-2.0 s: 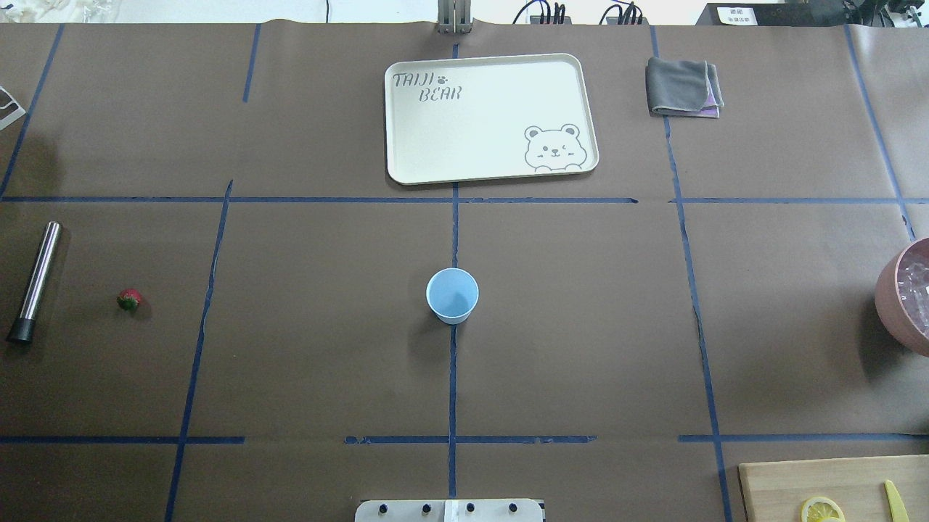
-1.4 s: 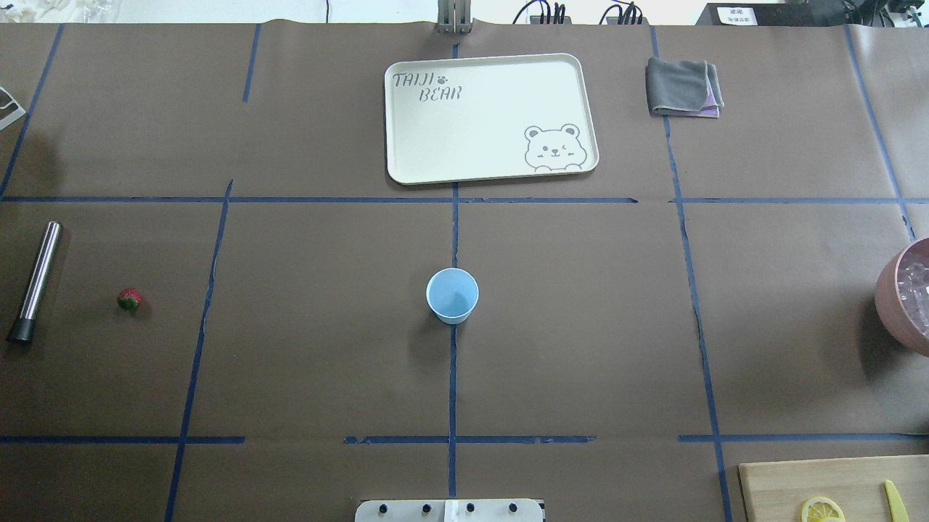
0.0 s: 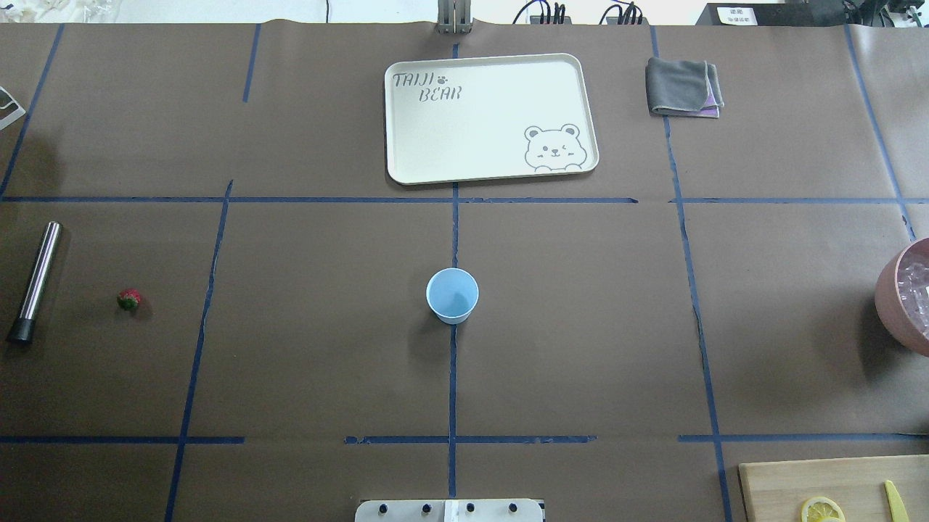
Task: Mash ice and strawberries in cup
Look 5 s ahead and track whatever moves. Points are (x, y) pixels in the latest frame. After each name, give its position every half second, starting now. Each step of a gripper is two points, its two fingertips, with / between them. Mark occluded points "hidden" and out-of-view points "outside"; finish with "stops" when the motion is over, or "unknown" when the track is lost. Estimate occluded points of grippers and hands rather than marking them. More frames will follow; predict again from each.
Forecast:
clear ice cube: hidden hidden hidden (694, 259) (562, 271) (495, 276) (457, 287) (458, 301) stops
robot's right gripper: outside outside (859, 260)/(872, 251) (686, 253)/(702, 250) (529, 268)/(547, 269) (464, 277)/(482, 278) (442, 277)/(474, 279) (446, 272)/(489, 275) (589, 228)/(635, 235) (781, 249)/(831, 251) (909, 276)/outside

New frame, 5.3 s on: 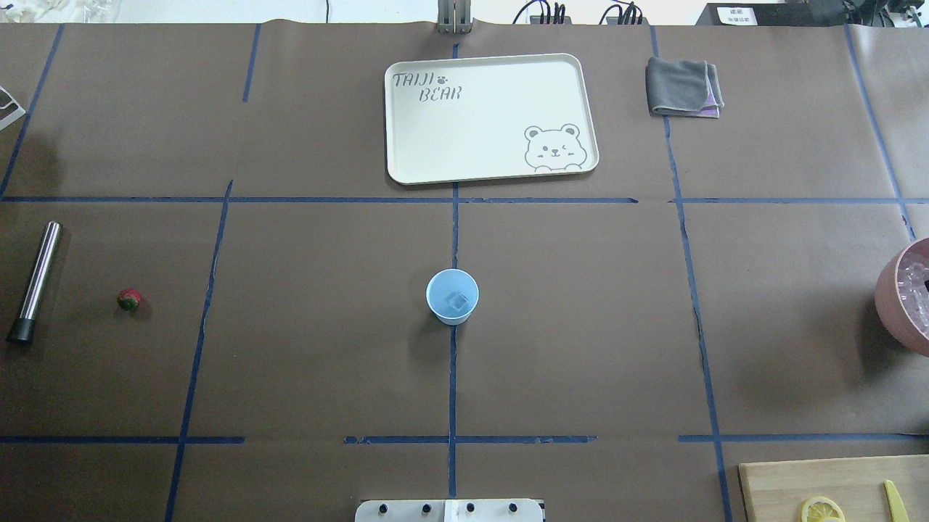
clear ice cube: hidden hidden hidden hidden hidden hidden hidden (669, 260) (522, 271) (459, 286) (447, 306)
robot's right gripper: outside outside outside (926, 314)/outside outside outside (915, 286)/(928, 286) (716, 254)/(729, 258) (507, 269)/(521, 275) (452, 284)/(465, 290) (437, 288)/(474, 304)

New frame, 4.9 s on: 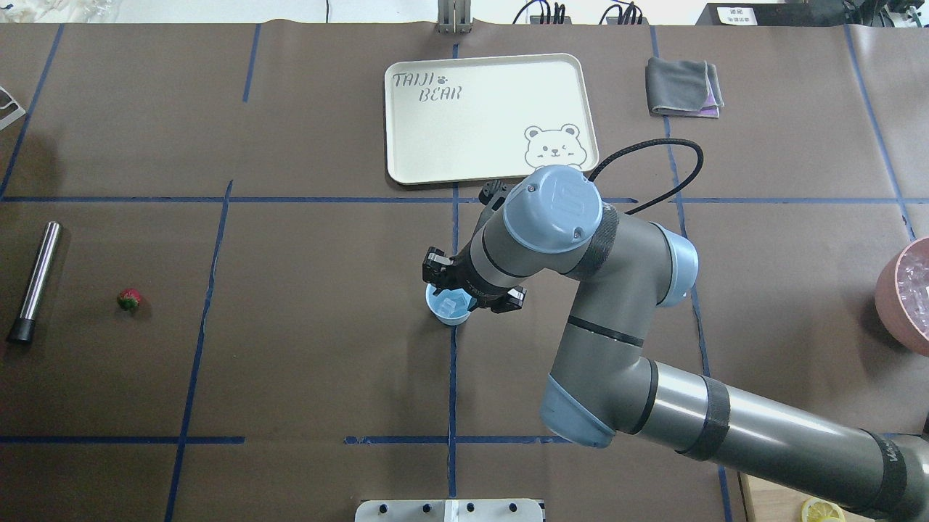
clear ice cube: hidden hidden hidden hidden hidden hidden hidden hidden (915, 265) (756, 245) (565, 261)
robot's right gripper: (440, 290)/(471, 304) (471, 250)/(521, 275) (685, 230)/(736, 248) (897, 270)/outside outside outside (919, 298)/outside (928, 298)/outside (912, 266)/(925, 266) (744, 243)/(757, 246) (502, 261)/(515, 267)

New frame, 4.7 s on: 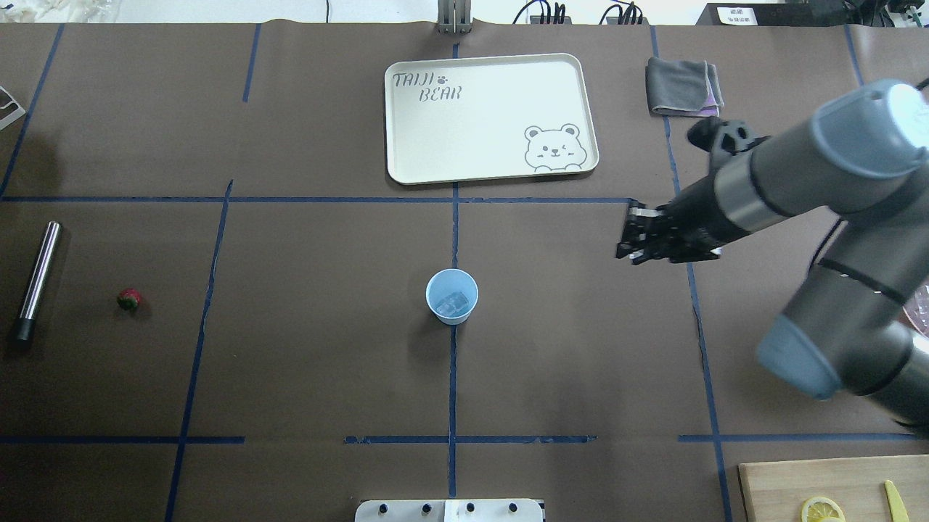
clear ice cube: (630, 257) (505, 265) (451, 288) (447, 299) stops
robot's left gripper: outside outside outside outside outside/(42, 226) (78, 272)/(131, 267) (106, 301)/(159, 297) (111, 309)/(153, 306) (135, 303)/(154, 302) (234, 260)/(252, 259) (380, 279)/(399, 278)
robot's right gripper: (613, 253)/(626, 258) (456, 264)/(469, 270) (444, 275)/(461, 283) (434, 264)/(475, 283) (555, 206)/(610, 234) (654, 195)/(709, 220) (665, 200)/(721, 223) (664, 200)/(720, 222) (665, 198)/(721, 221) (682, 199)/(738, 221) (725, 208)/(781, 224)

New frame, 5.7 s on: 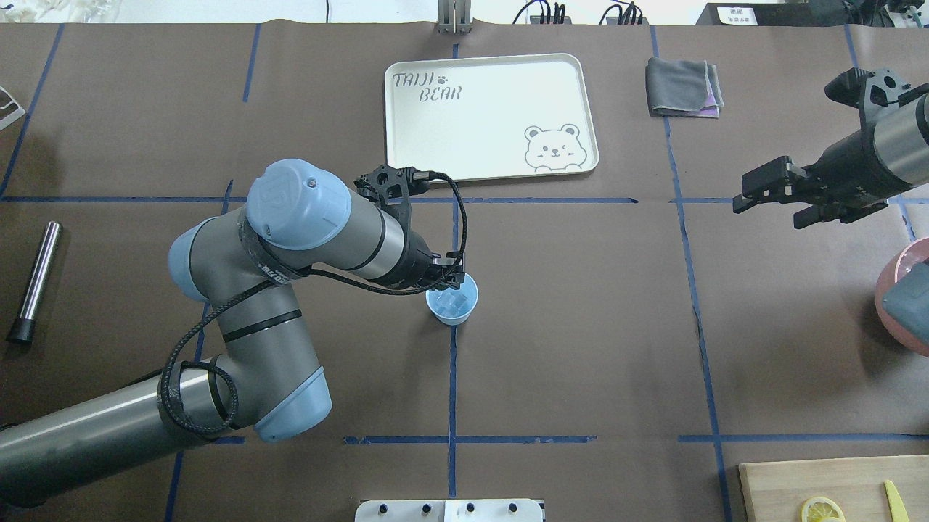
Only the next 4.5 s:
robot's left gripper: (438, 286)/(458, 285) (424, 287)/(471, 284) (337, 245)/(382, 242) (180, 211)/(227, 220) (48, 212)/(95, 225) (24, 227)/(69, 239) (27, 237)/(70, 246) (25, 246)/(64, 252) (35, 250)/(58, 254) (36, 251)/(57, 254)

